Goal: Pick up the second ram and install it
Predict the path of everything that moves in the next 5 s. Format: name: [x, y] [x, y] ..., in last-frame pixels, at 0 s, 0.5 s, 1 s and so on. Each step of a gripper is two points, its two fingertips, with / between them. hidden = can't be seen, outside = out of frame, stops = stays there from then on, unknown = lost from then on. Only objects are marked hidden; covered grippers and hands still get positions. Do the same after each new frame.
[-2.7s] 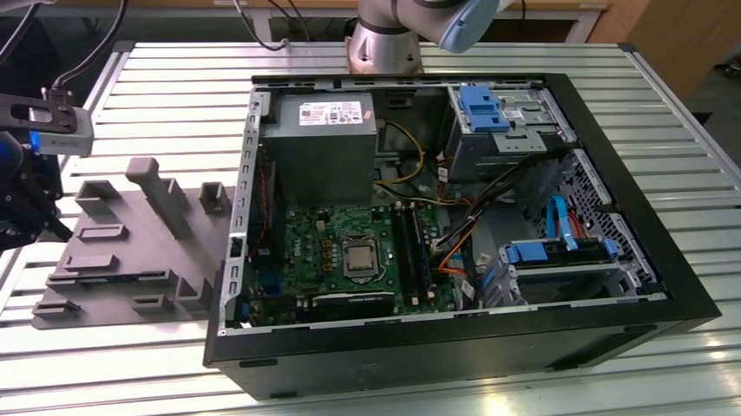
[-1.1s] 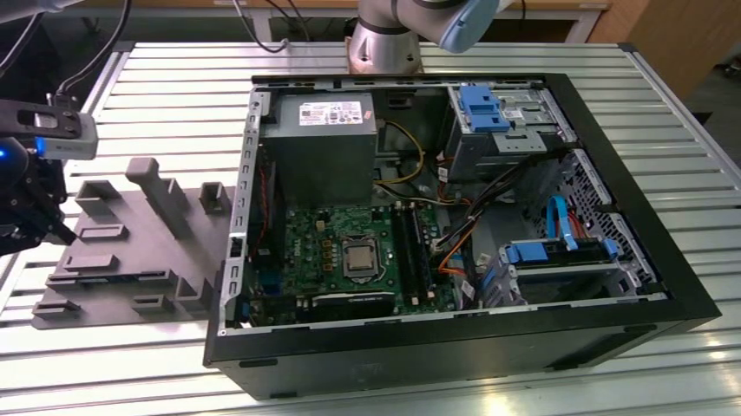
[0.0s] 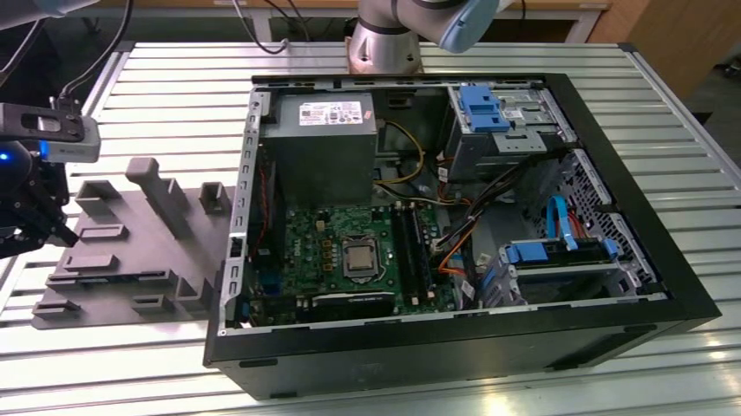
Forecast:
gripper: [69, 246]/[69, 246] [70, 246]/[70, 247] [71, 247]/[71, 248] [72, 248]/[72, 248] [73, 249]/[73, 249] [74, 249]/[74, 250] [76, 250]/[76, 251] [78, 251]/[77, 252] stops

